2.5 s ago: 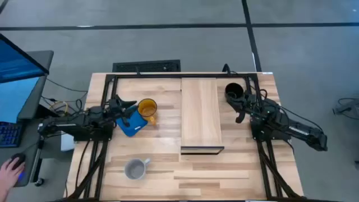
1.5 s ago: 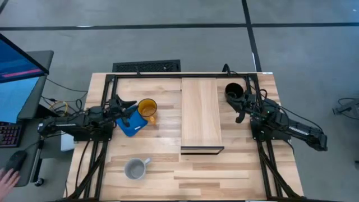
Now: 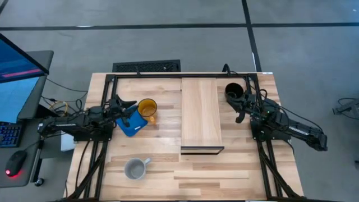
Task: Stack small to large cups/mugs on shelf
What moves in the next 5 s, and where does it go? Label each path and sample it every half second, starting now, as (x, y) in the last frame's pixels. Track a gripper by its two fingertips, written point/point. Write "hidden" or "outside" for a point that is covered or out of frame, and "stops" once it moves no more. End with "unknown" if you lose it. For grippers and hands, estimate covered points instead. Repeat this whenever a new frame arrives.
robot's left gripper: (138, 102)/(139, 106) (138, 102)/(139, 106) (138, 102)/(139, 106) (138, 102)/(139, 106) (138, 102)/(139, 106) (137, 102)/(138, 106) (142, 103)/(143, 108) (138, 93)/(140, 98) (141, 92)/(143, 97) (143, 94)/(145, 98) (144, 98)/(145, 102)

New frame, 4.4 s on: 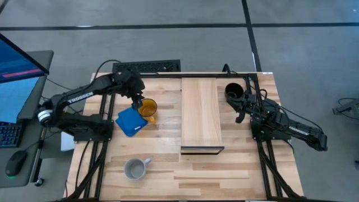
robot's left gripper: (143, 94)/(144, 98) (144, 99)/(145, 102) (141, 97)/(143, 101) (141, 103)/(144, 105) (147, 117)/(152, 117) (151, 125)/(156, 125) (152, 120)/(156, 119) (149, 122)/(154, 121) (149, 122)/(154, 120) (150, 117)/(155, 116) (145, 113)/(150, 112)

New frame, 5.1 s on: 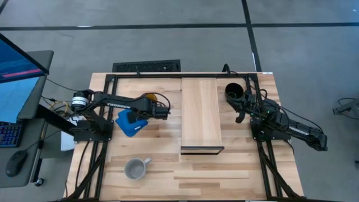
robot's left gripper: (143, 115)/(147, 113) (133, 111)/(138, 110) (135, 106)/(140, 105) (157, 99)/(162, 97) (159, 104)/(163, 103) (154, 106)/(159, 105) (158, 109)/(162, 108) (158, 114)/(163, 113) (156, 110)/(160, 108) (149, 113)/(154, 111) (147, 112)/(152, 111)

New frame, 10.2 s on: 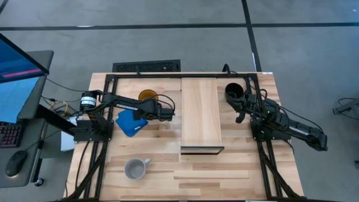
amber glass mug: (149, 100) (152, 99) (153, 92) (163, 81) (180, 74) (189, 78) (196, 85) (197, 87) (195, 86) (190, 83) (196, 82)
robot's left gripper: (150, 114)/(152, 114) (152, 112)/(155, 112) (148, 107)/(151, 107) (156, 95)/(159, 96) (171, 84)/(173, 87) (178, 89)/(178, 91) (187, 93)/(186, 95) (185, 95)/(184, 96) (185, 95)/(185, 97) (185, 98)/(185, 98) (190, 104)/(190, 104)

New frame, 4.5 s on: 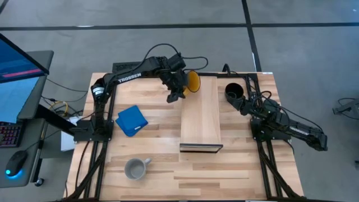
amber glass mug: (190, 83) (196, 82) (203, 81) (207, 80) (208, 81) (207, 84) (204, 83) (202, 81) (201, 84) (201, 86) (201, 88)
robot's left gripper: (185, 98)/(185, 98) (190, 104)/(190, 104) (196, 97)/(196, 97) (200, 96)/(200, 97) (200, 96)/(200, 96) (198, 100)/(197, 100) (197, 99)/(197, 99) (196, 96)/(195, 96) (196, 97)/(195, 97) (195, 100)/(195, 100) (195, 101)/(195, 102)

